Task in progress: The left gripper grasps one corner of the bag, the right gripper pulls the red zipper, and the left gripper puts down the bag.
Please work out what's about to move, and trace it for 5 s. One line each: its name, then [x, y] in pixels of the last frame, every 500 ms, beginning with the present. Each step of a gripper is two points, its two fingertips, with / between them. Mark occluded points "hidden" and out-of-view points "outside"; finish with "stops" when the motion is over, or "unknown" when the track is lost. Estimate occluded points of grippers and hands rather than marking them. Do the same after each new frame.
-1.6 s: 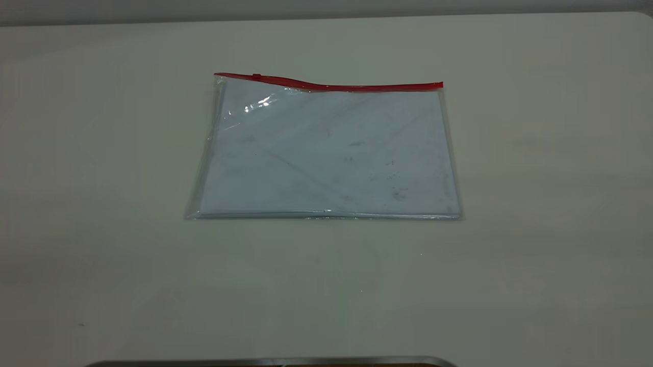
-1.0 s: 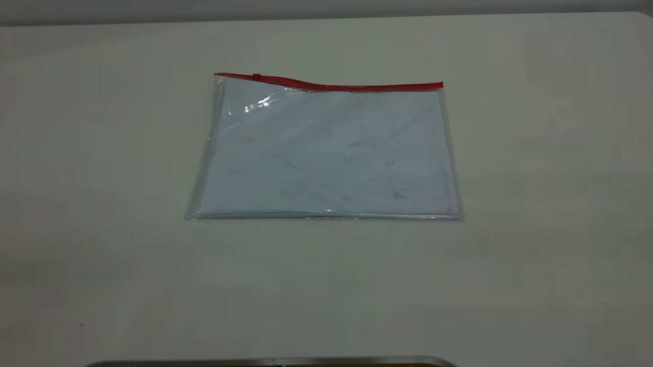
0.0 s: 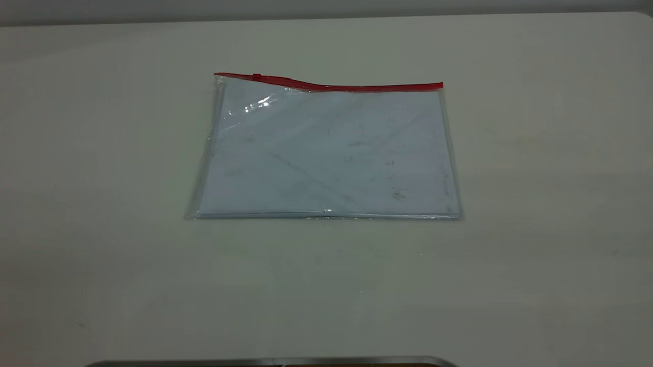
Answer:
clear plastic bag with red zipper: [328, 150] [328, 150] [328, 150] [328, 150] [328, 150] [328, 150] [328, 149] [337, 138] [372, 138] [395, 145] [400, 150]
robot's left gripper: outside outside outside outside/[36, 10] [146, 56]/[175, 53] [202, 84]/[227, 79] [230, 102]/[250, 97] [258, 86]/[260, 87] [310, 46]/[311, 47] [347, 56]/[347, 59] [347, 56]/[347, 59]
robot's right gripper: outside outside outside outside outside outside outside outside outside [396, 10]/[411, 6] [382, 30]/[396, 29]

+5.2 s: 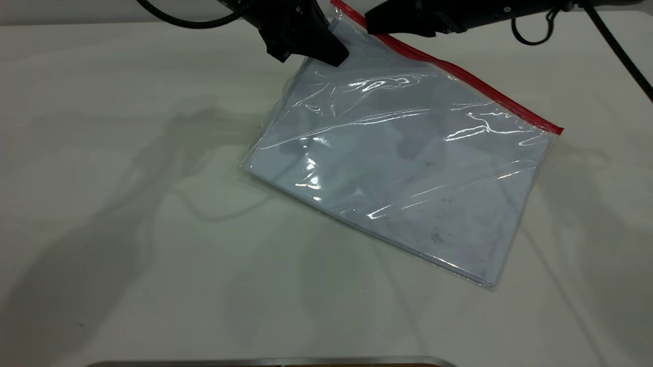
clear plastic bag with red zipper: [402, 152] [398, 155] [394, 158] [347, 137] [311, 112] [301, 94] [309, 119] [317, 145] [326, 172] [334, 187] [334, 187]
robot's left gripper: [346, 55]/[347, 58] [344, 50]/[344, 52] [341, 53]/[341, 55] [319, 11]/[320, 13] outside outside outside outside [288, 29]/[294, 28] outside outside
robot's right gripper: [371, 25]/[384, 23] [364, 35]/[372, 35] [365, 34]/[366, 34] [361, 16]/[361, 16] [361, 14]/[361, 14] [370, 34]/[371, 34] [430, 118]/[431, 117] [431, 110]/[435, 108] outside outside outside

